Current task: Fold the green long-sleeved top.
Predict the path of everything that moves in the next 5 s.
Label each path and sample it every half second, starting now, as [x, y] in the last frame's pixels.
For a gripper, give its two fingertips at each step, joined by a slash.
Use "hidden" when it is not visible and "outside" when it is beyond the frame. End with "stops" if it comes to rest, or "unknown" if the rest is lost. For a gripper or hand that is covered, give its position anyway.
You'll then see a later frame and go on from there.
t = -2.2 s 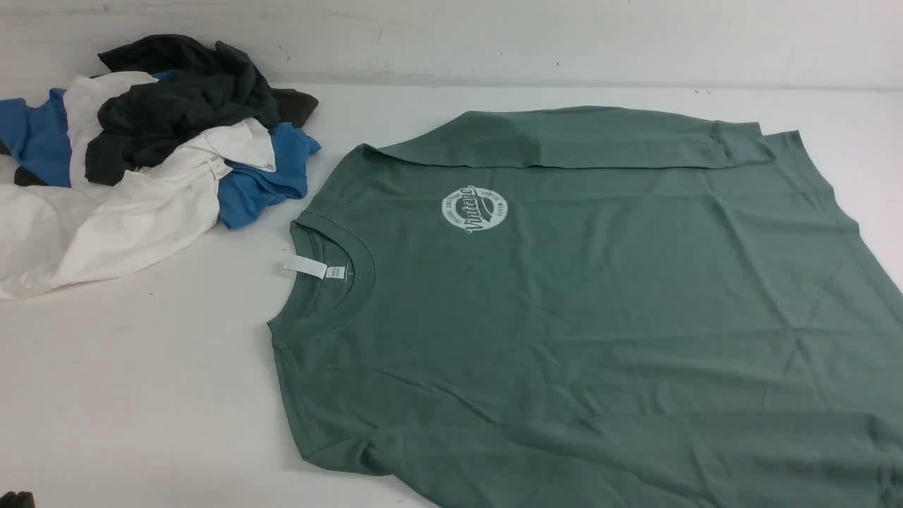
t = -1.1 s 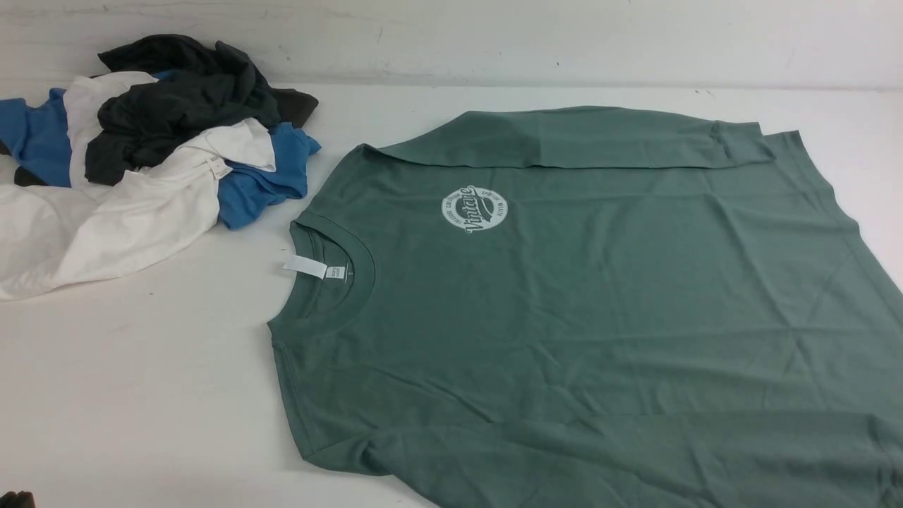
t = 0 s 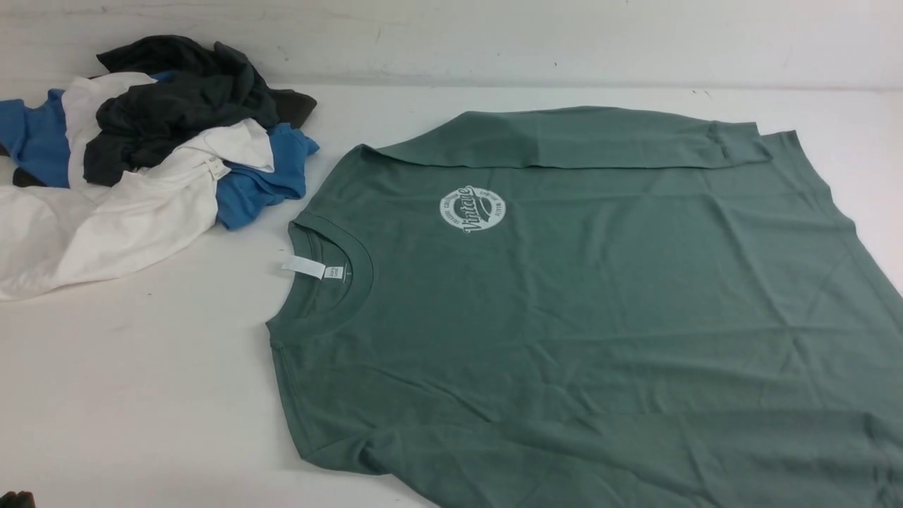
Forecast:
green long-sleeved top: [607, 322] [607, 322] [607, 322] [607, 322] [612, 326] [613, 318] [608, 299] stops
robot's right gripper: outside outside outside [902, 439]/outside outside outside [858, 116]/[860, 115] [801, 134]/[842, 128] [768, 122]/[803, 131] [765, 147]/[796, 157] [766, 147]/[775, 149]

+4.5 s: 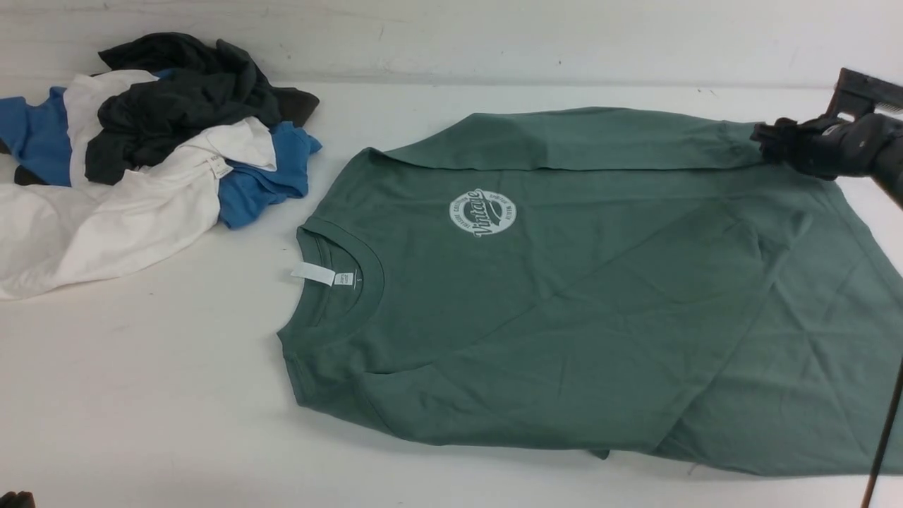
green long-sleeved top: [604, 296] [603, 295] [603, 294] [610, 297] [615, 298] [615, 298] [615, 298] [617, 298] [622, 304] [624, 314] [624, 315]
robot's right gripper: [765, 147]/[796, 157] [766, 147]/[775, 149] [771, 133]/[773, 133] [800, 159]/[802, 159] [800, 147]/[812, 147] [779, 152]/[811, 156] [780, 159]/[793, 161] [816, 99]/[818, 99] outside [901, 293]/outside outside

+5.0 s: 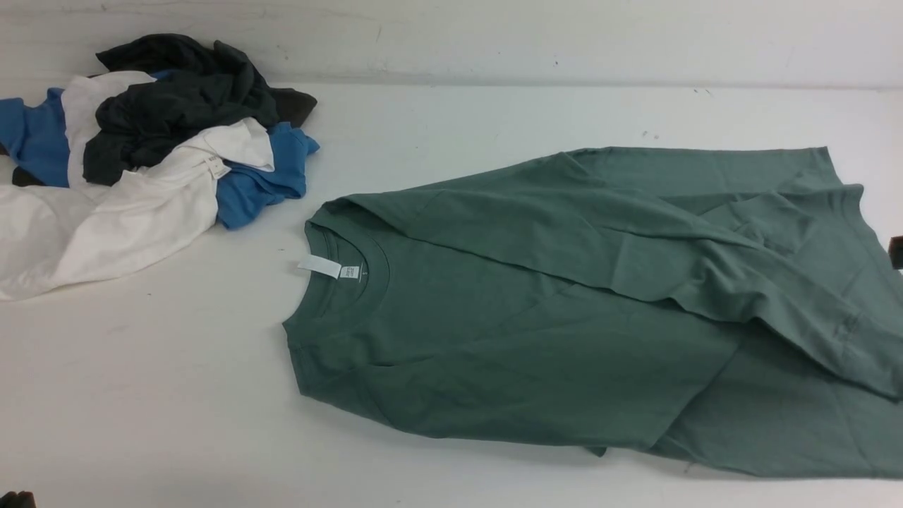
green long-sleeved top: [624, 315] [624, 315] [624, 315] [624, 315] [624, 315] [624, 315] [624, 315] [598, 333] [570, 353] [556, 358] [559, 372]
robot's left gripper: outside outside [85, 469]/[85, 468] [197, 426]/[197, 426] [322, 457]/[322, 457] [349, 412]/[382, 405] [372, 443]/[409, 428] [373, 430]/[374, 430] [263, 468]/[264, 468] [240, 469]/[241, 468] [238, 472]/[239, 471]

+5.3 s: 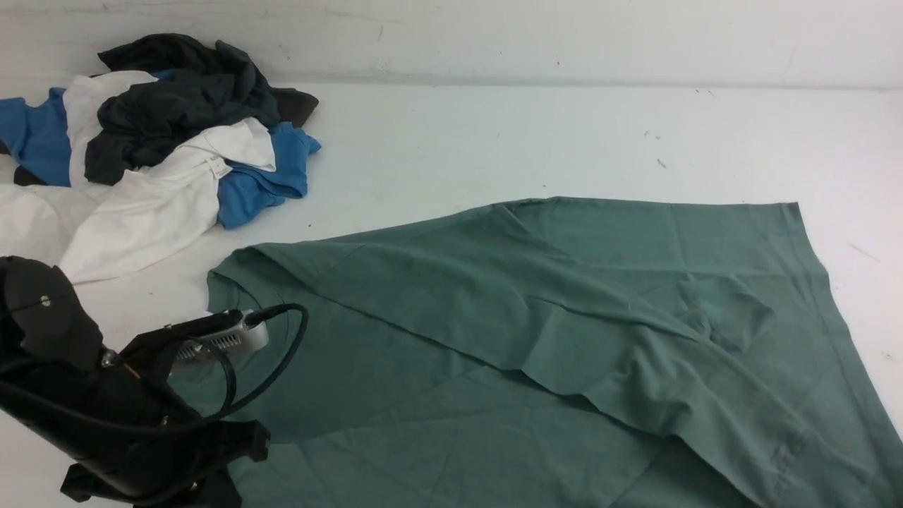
green long-sleeved top: [562, 387] [552, 326] [539, 286] [534, 273] [539, 274] [539, 274] [540, 276] [550, 277] [571, 279] [593, 281] [593, 281]
robot's left gripper: outside [251, 320]/[252, 319] [302, 188]/[303, 188] [331, 209]/[334, 207] [273, 135]/[301, 120] [212, 146]/[226, 144] [220, 161]/[220, 161] [222, 160]/[222, 160] [224, 161]/[224, 161] [223, 160]/[223, 160] [227, 171]/[227, 171]
robot's right gripper: outside outside [895, 167]/[900, 167] [807, 202]/[815, 204] [838, 95]/[888, 99] [819, 201]/[820, 201] [880, 318]/[880, 318] [792, 282]/[792, 282] [883, 260]/[883, 260] [898, 266]/outside [836, 296]/[901, 309]

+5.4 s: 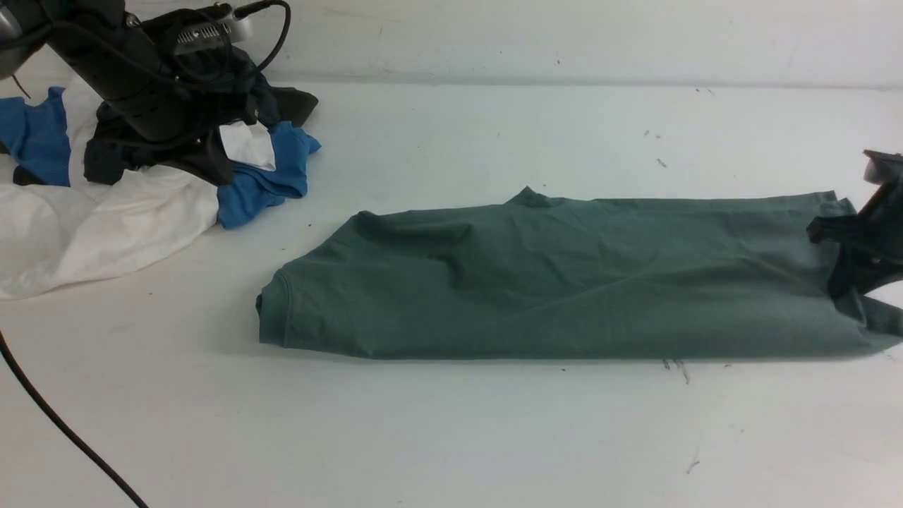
green long-sleeved top: [593, 281] [698, 270] [736, 270] [708, 270] [700, 270] stops
robot's left gripper: [228, 174]/[228, 174] [152, 115]/[152, 115] [172, 134]/[173, 134] [191, 154]/[191, 154] [199, 152]/[200, 152] [205, 150]/[205, 150] [210, 149]/[211, 149] stops
robot's right gripper: [837, 293]/[844, 295] outside [718, 125]/[726, 126] [540, 225]/[573, 232] [688, 195]/[692, 194] [626, 260]/[626, 260] [666, 63]/[666, 63] outside outside outside outside

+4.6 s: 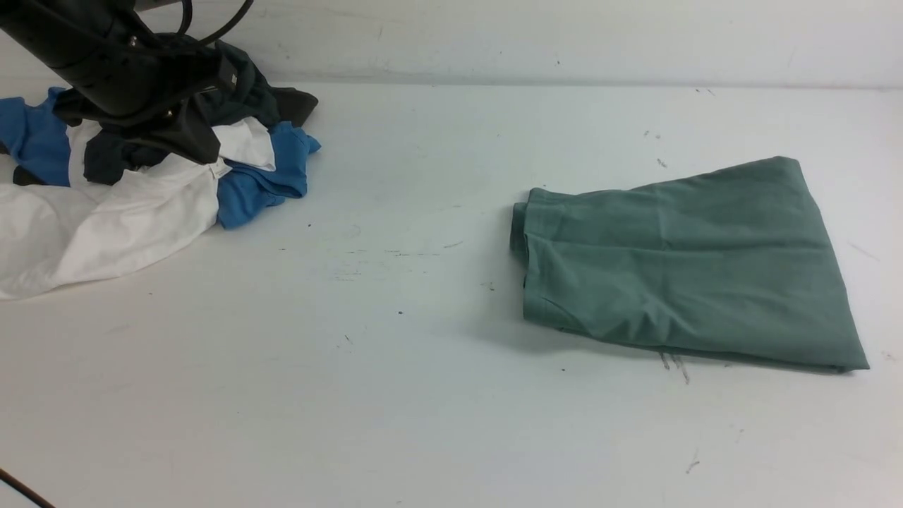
robot's left gripper: [213, 153]/[213, 153] [212, 153]/[212, 153] [212, 153]/[213, 153] [186, 161]/[187, 161] [112, 310]/[112, 310] [49, 368]/[49, 368] [45, 388]/[45, 388] [13, 497]/[14, 497] [16, 505]/[17, 505] stops

